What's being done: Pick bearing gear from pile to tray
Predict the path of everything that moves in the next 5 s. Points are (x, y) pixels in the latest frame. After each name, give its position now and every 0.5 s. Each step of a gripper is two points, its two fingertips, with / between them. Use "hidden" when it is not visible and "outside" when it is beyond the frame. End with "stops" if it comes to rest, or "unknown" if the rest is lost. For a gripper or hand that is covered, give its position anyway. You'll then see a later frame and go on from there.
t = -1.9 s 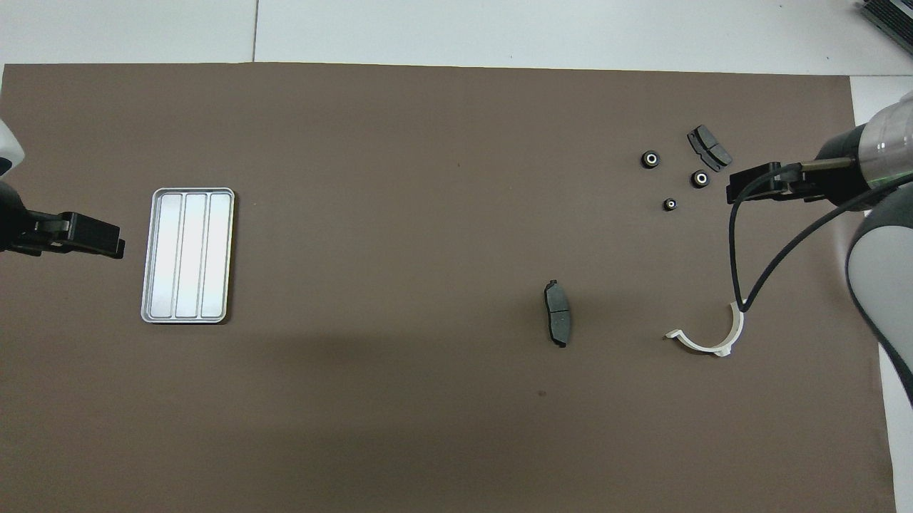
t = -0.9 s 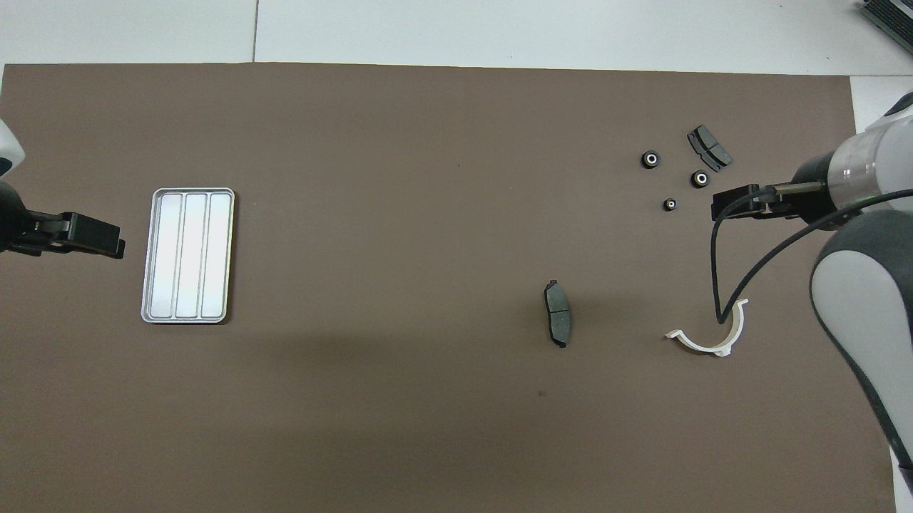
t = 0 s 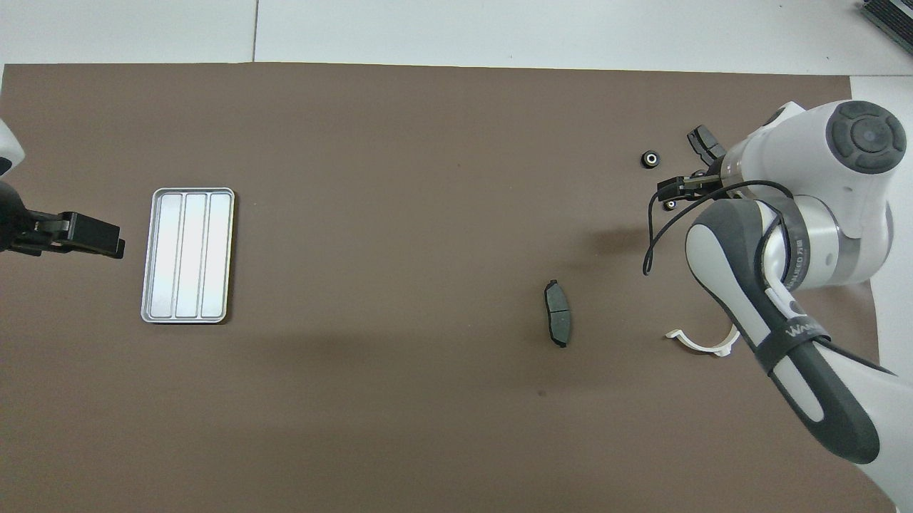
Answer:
robot's right gripper: (722, 191)/(667, 195) (716, 190)/(666, 193) (697, 192)/(657, 195) (688, 199)/(655, 201) (688, 205)/(660, 207) (687, 204)/(662, 206) (685, 201)/(661, 203) (682, 202)/(661, 203) (678, 203)/(663, 204) (677, 203)/(664, 203) (643, 191)/(631, 192)

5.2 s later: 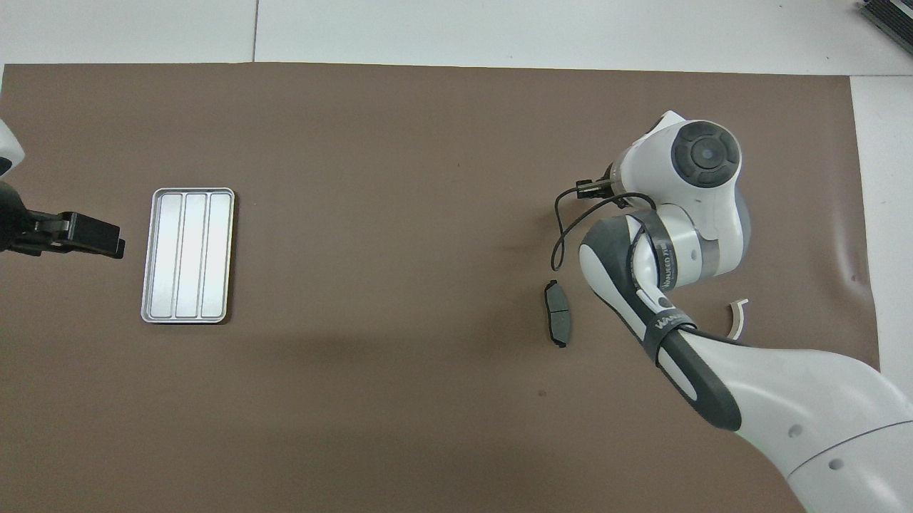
robot's left gripper: (114, 248)/(36, 246) (114, 248)/(36, 246) (114, 248)/(36, 246) (114, 248)/(36, 246) (114, 248)/(36, 246) (114, 248)/(36, 246) (118, 238)/(40, 240) (245, 232)/(186, 249) (301, 230)/(258, 246) (324, 233)/(291, 247) (323, 241)/(295, 253)
robot's right gripper: (611, 189)/(598, 191) (494, 198)/(480, 201) (425, 194)/(412, 197) (354, 202)/(340, 204) (337, 224)/(289, 229) (443, 167)/(400, 168) (580, 139)/(539, 140) (658, 145)/(618, 147) (660, 148)/(628, 150) (667, 155)/(645, 156) (661, 158)/(643, 159)

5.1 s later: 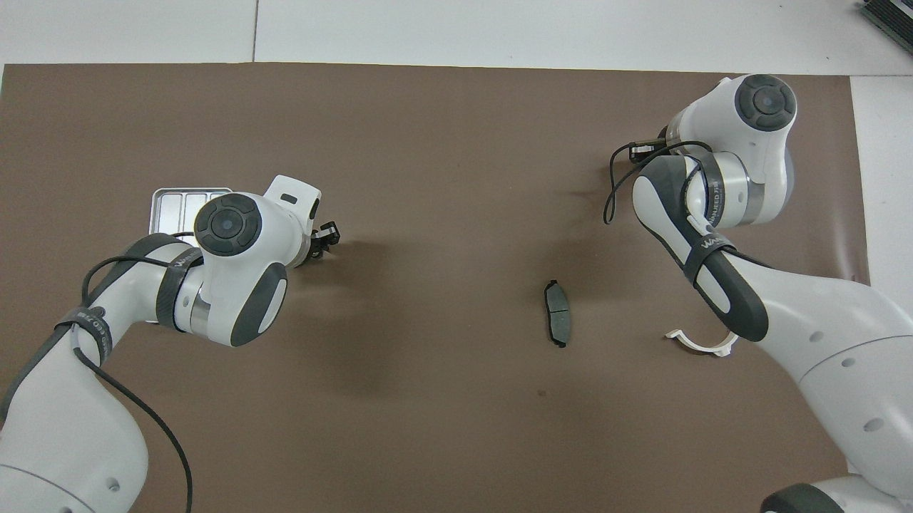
small black bearing gear: (315, 252) (308, 249) (260, 239) (159, 248) (178, 272) (187, 258) (187, 241) hidden hidden hidden hidden
robot's left gripper: (321, 242)/(296, 253) (317, 245)/(305, 250) (260, 228)/(248, 234) (145, 245)/(131, 250) (181, 274)/(169, 279) (181, 241)/(169, 245) (212, 217)/(165, 231) (317, 211)/(271, 239) (370, 216)/(335, 236) (368, 222)/(340, 236) (360, 226)/(344, 234)
robot's right gripper: (654, 158)/(636, 159) (564, 158)/(546, 161) (474, 175)/(455, 178) (391, 196)/(373, 199) (368, 222)/(327, 226) (468, 169)/(419, 169) (611, 138)/(563, 141) (688, 147)/(640, 147) (706, 161)/(662, 161) (728, 178)/(688, 175) (719, 185)/(687, 183)

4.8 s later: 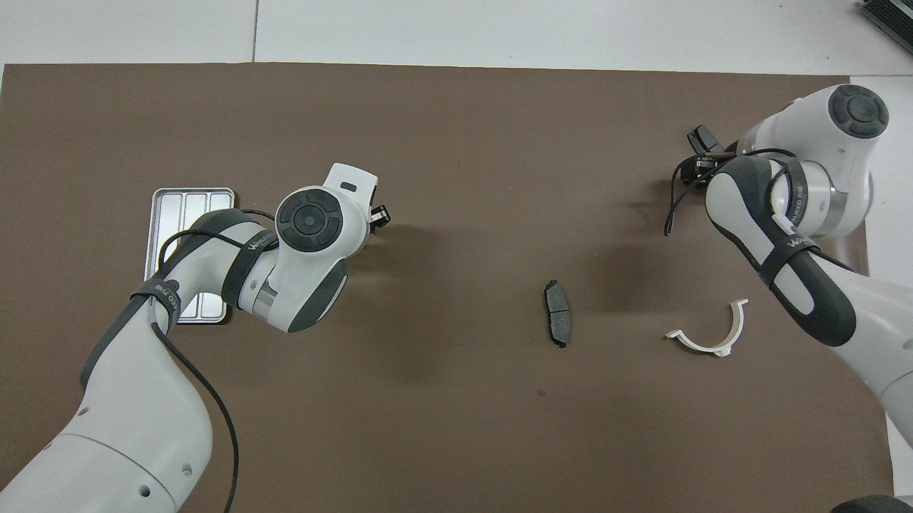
black bearing gear with silver hub: hidden hidden (201, 221) (186, 260) (194, 281) (193, 282) (193, 282) hidden hidden hidden hidden
robot's left gripper: (365, 224)/(342, 236) (341, 218)/(325, 227) (200, 217)/(180, 226) (194, 267)/(177, 275) (202, 263)/(170, 277) (208, 212)/(152, 231) (248, 195)/(193, 215) (344, 201)/(296, 226) (391, 213)/(358, 234) (383, 215)/(355, 232) (377, 220)/(361, 229)
robot's right gripper: (722, 185)/(685, 182) (712, 185)/(694, 183) (701, 182)/(684, 181) (579, 178)/(561, 178) (473, 194)/(454, 196) (406, 217)/(389, 221) (380, 232)/(334, 239) (495, 172)/(437, 175) (664, 176)/(597, 177) (792, 213)/(715, 213) (814, 236)/(736, 232)

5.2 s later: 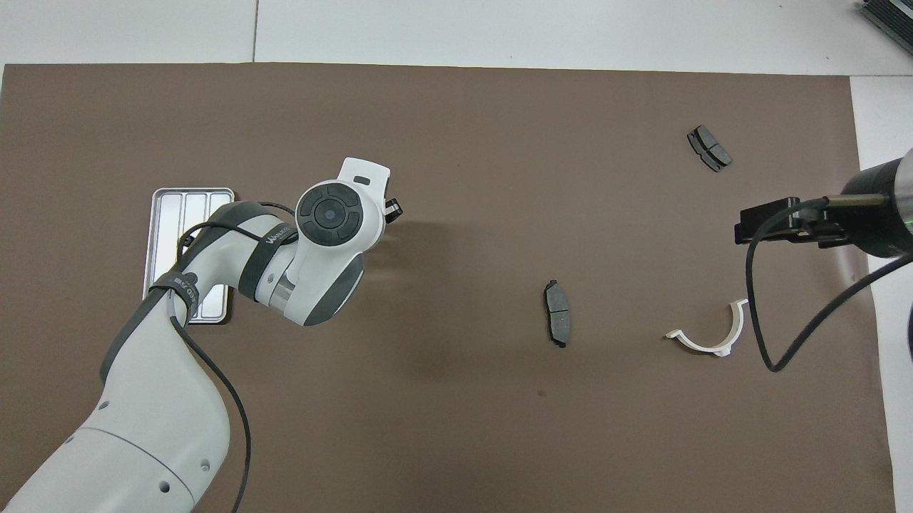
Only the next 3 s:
black bearing gear with silver hub: hidden (255, 199) (191, 247) (162, 287) stops
robot's left gripper: (374, 221)/(359, 230) (258, 193)/(240, 204) (153, 245)/(133, 254) (164, 284)/(142, 291) (163, 257)/(107, 270) (178, 240)/(118, 236) (154, 232)/(86, 227)
robot's right gripper: (819, 238)/(741, 234) (819, 254)/(740, 251) (815, 257)/(737, 255) stops

